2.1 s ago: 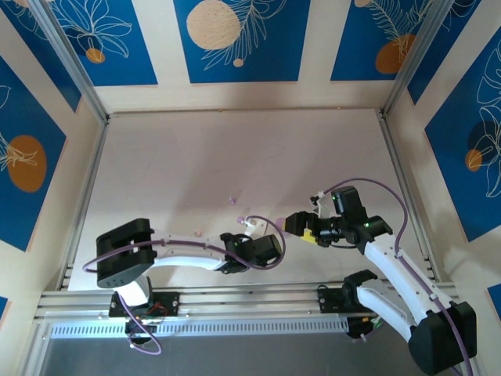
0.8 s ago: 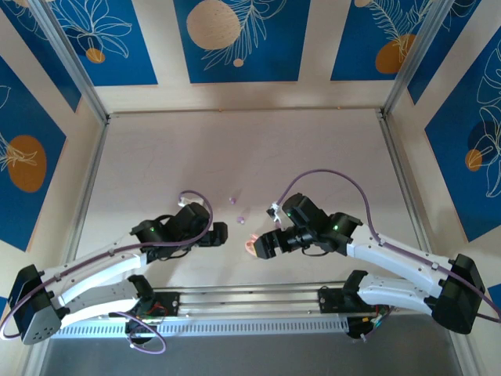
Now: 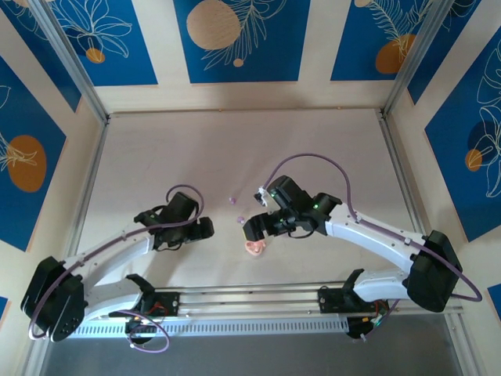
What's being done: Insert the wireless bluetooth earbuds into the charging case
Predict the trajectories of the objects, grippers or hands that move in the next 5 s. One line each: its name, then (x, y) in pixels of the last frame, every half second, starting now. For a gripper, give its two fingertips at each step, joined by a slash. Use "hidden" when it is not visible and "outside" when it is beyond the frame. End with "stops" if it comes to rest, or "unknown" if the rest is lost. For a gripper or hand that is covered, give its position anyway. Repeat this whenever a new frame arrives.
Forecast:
robot's left gripper: (183, 236)/(207, 230) (194, 235)/(217, 227) (194, 235)/(218, 227) (195, 235)/(219, 227) (197, 233)/(220, 225) (198, 231)/(221, 224) (202, 228)/(226, 220) (206, 227)/(229, 220) (206, 219)/(229, 211) (195, 240)/(217, 227) (200, 241)/(221, 227)
robot's right gripper: (247, 233)/(265, 227) (254, 231)/(272, 226) (258, 231)/(275, 226) stops

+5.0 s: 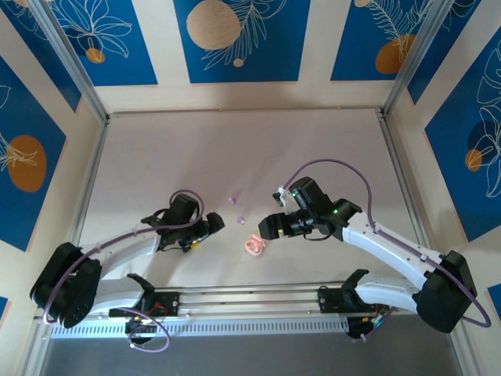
robot's left gripper: (200, 241)/(221, 227) (200, 237)/(221, 223) (201, 237)/(222, 223) (201, 237)/(221, 222) (201, 234)/(222, 220) (201, 231)/(222, 218) (204, 227)/(224, 213) (195, 223)/(216, 213) (200, 222)/(209, 219) (201, 227)/(210, 224) (202, 228)/(211, 224)
robot's right gripper: (260, 231)/(277, 228) (260, 231)/(277, 228) (260, 231)/(277, 228) (260, 231)/(277, 228) (261, 231)/(277, 228) (261, 231)/(278, 227) (262, 231)/(278, 228) (262, 232)/(279, 228) (254, 227)/(269, 224) (249, 230)/(264, 226) (249, 230)/(264, 227)

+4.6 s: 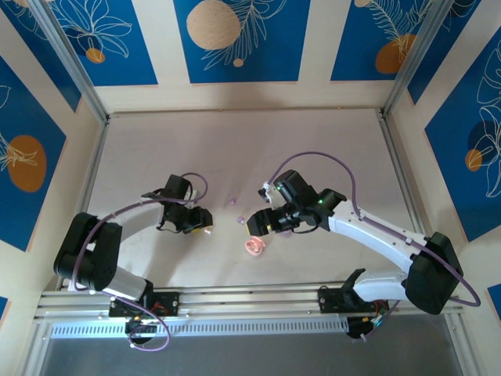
robot's left gripper: (201, 227)/(211, 224) (202, 228)/(211, 224) (205, 227)/(212, 224) (206, 228)/(213, 225) (206, 228)/(211, 227) (207, 229)/(211, 228) (209, 230)/(212, 229) (211, 228)/(214, 228) (231, 230)/(233, 231) (247, 235)/(248, 236) (251, 236)/(252, 237)
robot's right gripper: (249, 230)/(264, 226) (249, 230)/(265, 227) (249, 232)/(264, 228) (249, 232)/(264, 228) (249, 233)/(265, 228) (249, 233)/(264, 229) (249, 233)/(264, 229) (253, 228)/(269, 224) (271, 219)/(287, 219) (281, 222)/(296, 224) (281, 232)/(294, 233)

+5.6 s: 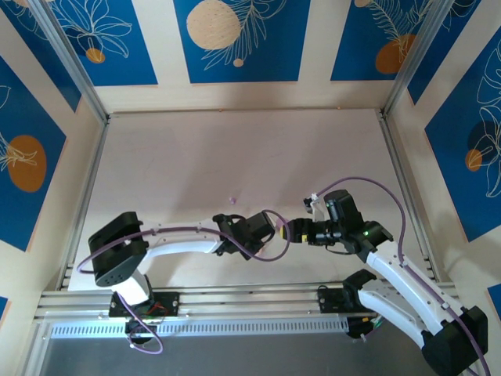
robot's left gripper: (251, 239)/(251, 240) (251, 241)/(251, 241) (250, 240)/(252, 243) (249, 240)/(253, 245) (247, 237)/(253, 245) (225, 230)/(246, 247) (211, 243)/(235, 250) (222, 256)/(238, 256) (238, 258)/(239, 258) (244, 256)/(244, 256) (247, 255)/(247, 255)
robot's right gripper: (281, 233)/(294, 234) (281, 233)/(294, 234) (281, 233)/(294, 234) (281, 233)/(294, 234) (281, 233)/(294, 234) (276, 238)/(289, 239) (264, 252)/(278, 249) (264, 247)/(279, 244) (271, 232)/(283, 232) (272, 232)/(275, 232) (267, 232)/(270, 232)

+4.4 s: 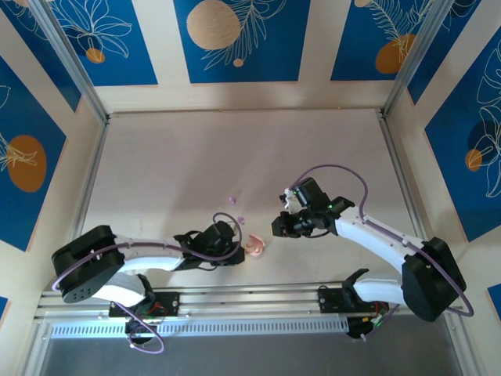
robot's left gripper: (244, 256)/(244, 256) (247, 255)/(247, 255) (248, 254)/(248, 254) (249, 254)/(249, 254) (249, 254)/(249, 254) (232, 244)/(237, 244) (205, 237)/(219, 235) (198, 237)/(220, 235) (186, 230)/(210, 224) stops
robot's right gripper: (273, 232)/(276, 232) (268, 233)/(271, 233) (264, 233)/(268, 233) (261, 238)/(264, 238) (257, 243)/(260, 243) (252, 243)/(257, 242) (248, 249)/(253, 248) (246, 248)/(256, 244) (244, 252)/(263, 239) (248, 255)/(261, 241) (252, 251)/(260, 242)

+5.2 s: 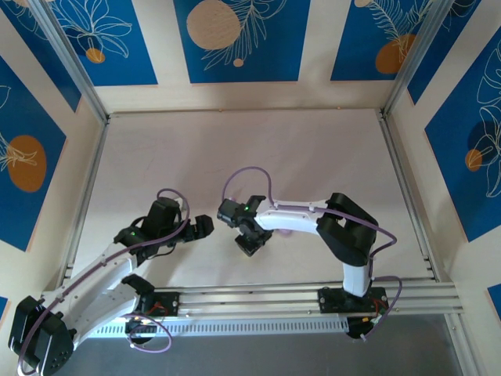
pink charging case: (253, 242) hidden (275, 183) stops
robot's left gripper: (186, 231)/(210, 224) (192, 231)/(214, 225) (197, 228)/(220, 222) (199, 226)/(221, 221) (199, 222)/(221, 217) (208, 212)/(229, 212) (225, 208)/(247, 218) (217, 208)/(243, 215) (210, 209)/(236, 213) (201, 213)/(227, 215) (201, 216)/(227, 219)
robot's right gripper: (252, 248)/(260, 239) (257, 199)/(268, 194) (270, 187)/(280, 182) (271, 188)/(282, 184) (267, 188)/(288, 181) (273, 211)/(298, 204) (278, 223)/(303, 218) (285, 211)/(310, 213) (282, 211)/(304, 213) (272, 221)/(294, 220) (266, 233)/(287, 228)

